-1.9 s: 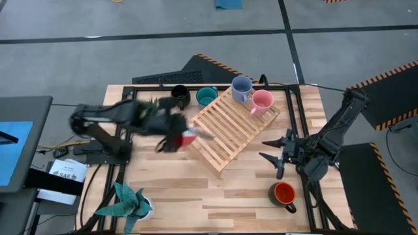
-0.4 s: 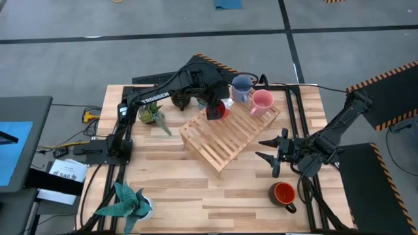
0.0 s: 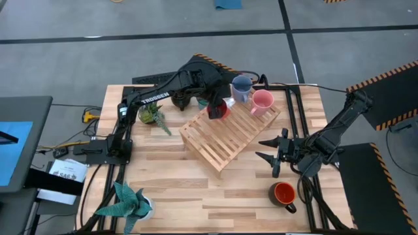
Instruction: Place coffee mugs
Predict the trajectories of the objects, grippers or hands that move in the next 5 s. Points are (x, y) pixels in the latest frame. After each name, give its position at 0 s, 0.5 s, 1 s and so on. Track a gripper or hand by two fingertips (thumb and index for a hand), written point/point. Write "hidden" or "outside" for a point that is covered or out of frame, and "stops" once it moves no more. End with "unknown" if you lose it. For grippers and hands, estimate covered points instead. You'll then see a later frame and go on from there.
robot's left gripper: (223, 96)/(224, 100) (226, 93)/(226, 98) (226, 93)/(226, 98) (227, 91)/(228, 96) (228, 87)/(229, 93) (213, 80)/(214, 86) (191, 87)/(193, 92) (174, 93)/(174, 98) (175, 99)/(174, 104) (175, 96)/(175, 101) (176, 95)/(176, 99)

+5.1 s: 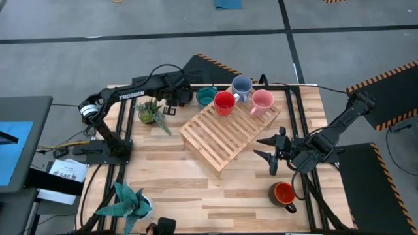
black mug: (184, 95) (184, 94) (184, 94) (184, 94) (183, 94) (185, 98) (186, 102) (210, 146) (231, 136) (233, 129) (233, 131)
human hand: (154, 234)/(151, 229) (157, 232)/(153, 223) (158, 229)/(153, 220) (159, 227)/(155, 219) (161, 227)/(156, 218) outside outside outside outside outside outside
robot's left gripper: (177, 95)/(177, 99) (178, 90)/(177, 95) (179, 90)/(177, 94) (180, 91)/(178, 95) (180, 93)/(178, 97) (180, 92)/(180, 92) (176, 98)/(176, 99) (199, 159)/(199, 159) (226, 143)/(226, 143) (224, 137)/(224, 138) (226, 136)/(225, 138)

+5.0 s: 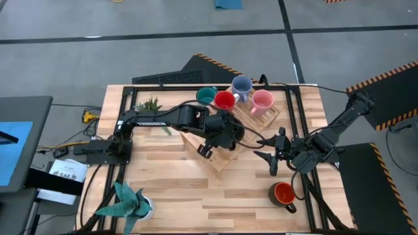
robot's left gripper: (226, 136)/(225, 138) (232, 131)/(228, 137) (232, 126)/(229, 133) (232, 125)/(228, 131) (230, 121)/(227, 128) (216, 124)/(214, 131) (196, 141)/(195, 142) (186, 145)/(186, 145) stops
robot's right gripper: (254, 152)/(257, 142) (254, 152)/(257, 142) (254, 152)/(257, 142) (254, 152)/(257, 142) (254, 152)/(257, 142) (253, 152)/(256, 142) (240, 161)/(241, 152) (222, 157)/(222, 157) (219, 153)/(219, 153) (222, 148)/(222, 148) (223, 143)/(224, 143)

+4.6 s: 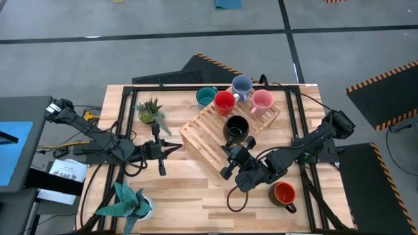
black mug: (236, 130) (238, 127) (239, 124) stops
robot's right gripper: (222, 147)/(222, 147) (224, 142)/(224, 142) (227, 140)/(227, 140) (230, 141)/(230, 141) (231, 143)/(231, 143) (239, 146)/(239, 146) (240, 140)/(240, 140) (235, 136)/(235, 136) (236, 132)/(236, 132) (240, 133)/(240, 133) (243, 138)/(243, 138)

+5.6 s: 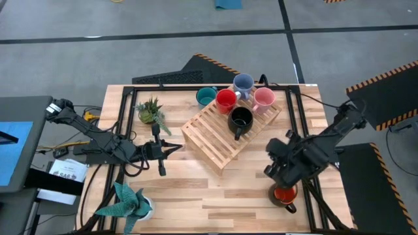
teal mug: (207, 98) (207, 98) (207, 98) (207, 98) (207, 98) (207, 98) (205, 99) (196, 87) (196, 96) (202, 125) (206, 125)
robot's left gripper: (183, 145)/(183, 145) (184, 142)/(184, 142) (182, 98)/(182, 98) (187, 72)/(192, 76) (197, 85)/(203, 88) (199, 91)/(205, 94) (200, 95)/(203, 96) (193, 86)/(193, 86) (174, 85)/(174, 85) (197, 116)/(197, 116) (203, 112)/(204, 113)
robot's right gripper: (267, 149)/(267, 149) (266, 140)/(266, 139) (257, 132)/(258, 131) (256, 133)/(257, 131) (256, 136)/(257, 135) stops

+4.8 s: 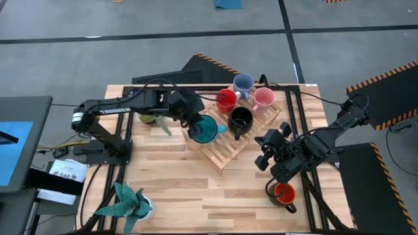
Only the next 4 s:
robot's left gripper: (204, 117)/(204, 117) (202, 110)/(203, 111) (201, 107)/(204, 112) (202, 95)/(206, 104) (194, 119)/(195, 128) (187, 136)/(187, 145) (187, 140)/(186, 148) stops
robot's right gripper: (254, 138)/(255, 137) (254, 138)/(255, 137) (254, 138)/(255, 137) (254, 138)/(255, 137) (255, 142)/(256, 141) (255, 141)/(256, 140) (256, 145)/(256, 144) (273, 167)/(274, 166) (285, 183)/(291, 174)

